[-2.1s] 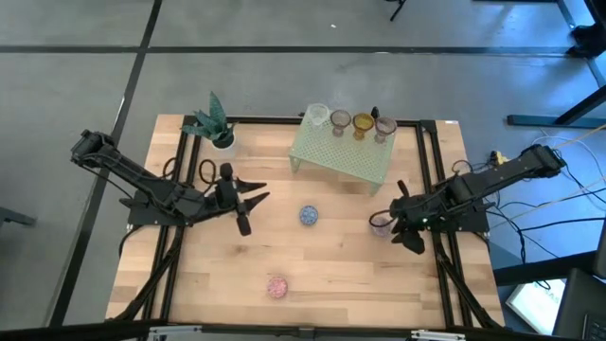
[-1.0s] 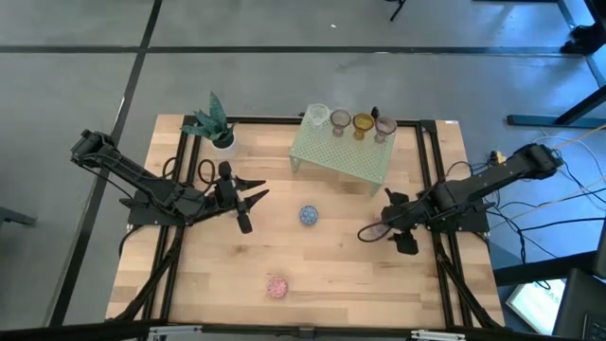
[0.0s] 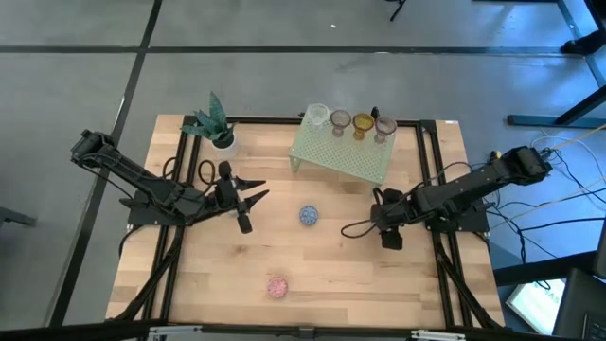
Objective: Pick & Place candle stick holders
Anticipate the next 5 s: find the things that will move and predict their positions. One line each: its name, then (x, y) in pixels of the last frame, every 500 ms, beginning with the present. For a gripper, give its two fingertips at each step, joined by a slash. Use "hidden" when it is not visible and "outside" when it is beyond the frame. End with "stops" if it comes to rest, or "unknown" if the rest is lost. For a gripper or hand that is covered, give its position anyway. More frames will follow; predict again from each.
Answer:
pale mauve glass candle holder: hidden hidden hidden hidden (378, 225) (371, 223) (369, 200) (377, 167) (378, 160) stops
robot's right gripper: (381, 234)/(382, 216) (381, 236)/(381, 218) (378, 235)/(379, 219) (376, 235)/(376, 220) (374, 234)/(375, 222) (370, 234)/(370, 222) (369, 209)/(370, 195) (375, 174)/(379, 161) (373, 169)/(377, 158) stops

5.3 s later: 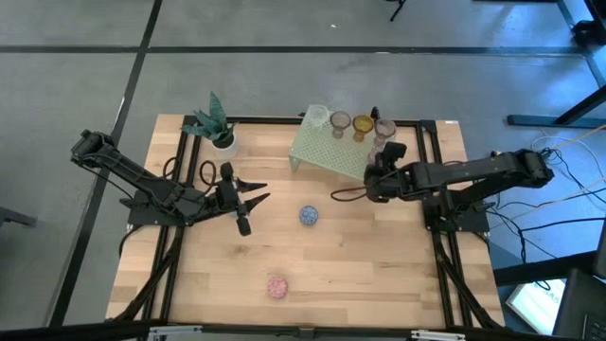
robot's left gripper: (267, 185)/(270, 193) (267, 185)/(270, 193) (274, 194)/(276, 202) (294, 208)/(295, 217) (308, 206)/(308, 222) (309, 209)/(311, 227) (310, 204)/(313, 221) (309, 202)/(312, 219) (310, 208)/(311, 225) (309, 209)/(310, 226) (312, 213)/(312, 231)
robot's right gripper: (373, 171)/(378, 155) (368, 174)/(373, 157) (370, 213)/(371, 194) (369, 245)/(370, 227) (374, 245)/(372, 227) stops

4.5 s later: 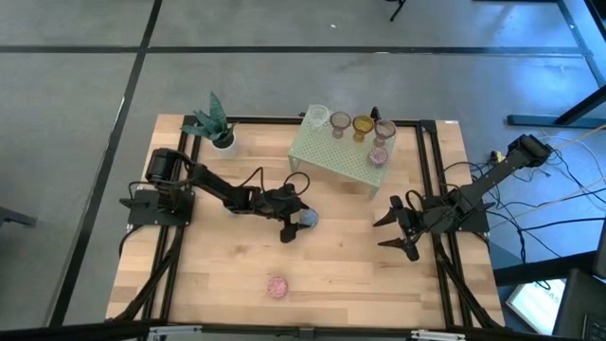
blue patterned candle holder: (309, 218) (309, 220) (309, 222) (309, 222) (311, 221) (318, 215) (347, 187) (349, 175) (351, 163) (352, 151) (351, 151)
robot's left gripper: (309, 209)/(310, 226) (312, 213)/(312, 231) (310, 213)/(310, 231) (310, 213)/(309, 231) (310, 215)/(309, 233) (317, 212)/(317, 229) (346, 178)/(349, 198) (345, 147)/(352, 164) (346, 144)/(355, 160) stops

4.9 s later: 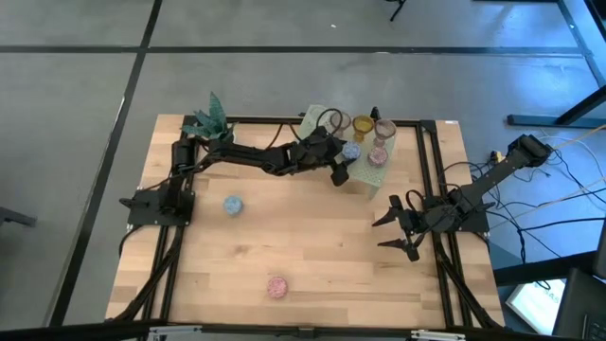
pink patterned candle holder: (276, 287) (276, 287) (276, 287) (276, 287) (276, 287) (277, 287) (278, 286) (279, 285) (282, 280) (295, 254) (315, 210)
robot's left gripper: (347, 143)/(355, 159) (348, 143)/(356, 161) (356, 145)/(363, 165) (335, 169)/(340, 192) (295, 219)/(296, 243) (288, 269)/(284, 293) (281, 274)/(278, 296) (283, 273)/(282, 295) (284, 271)/(283, 293) (297, 247)/(298, 268) (318, 193)/(324, 212)

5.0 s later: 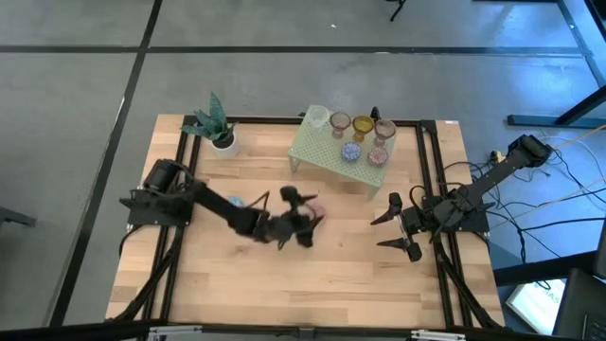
pink patterned candle holder: (315, 210) (317, 210) (318, 209) (320, 208) (321, 207) (322, 206) (323, 199) (326, 170) (327, 152) stops
robot's left gripper: (317, 197)/(322, 216) (327, 185)/(333, 204) (321, 194)/(329, 212) (320, 197)/(328, 214) (321, 197)/(328, 213) (323, 198)/(329, 209) (328, 194)/(333, 204) (329, 160)/(337, 169) (328, 143)/(336, 150) stops

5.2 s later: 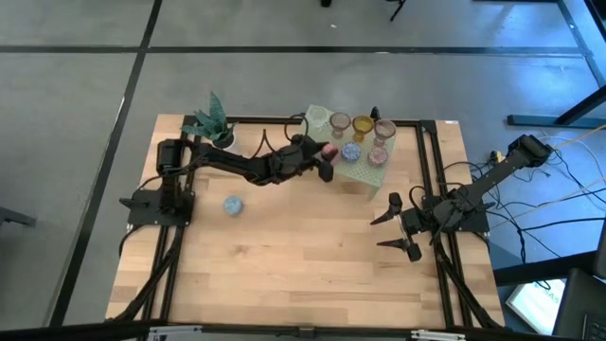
robot's left gripper: (329, 144)/(337, 151) (328, 142)/(337, 150) (329, 141)/(338, 150) (328, 139)/(338, 149) (327, 138)/(337, 148) (328, 136)/(337, 148) (307, 167)/(312, 184) (244, 197)/(253, 211) (222, 199)/(236, 206) (228, 203)/(242, 209) (229, 201)/(242, 209)

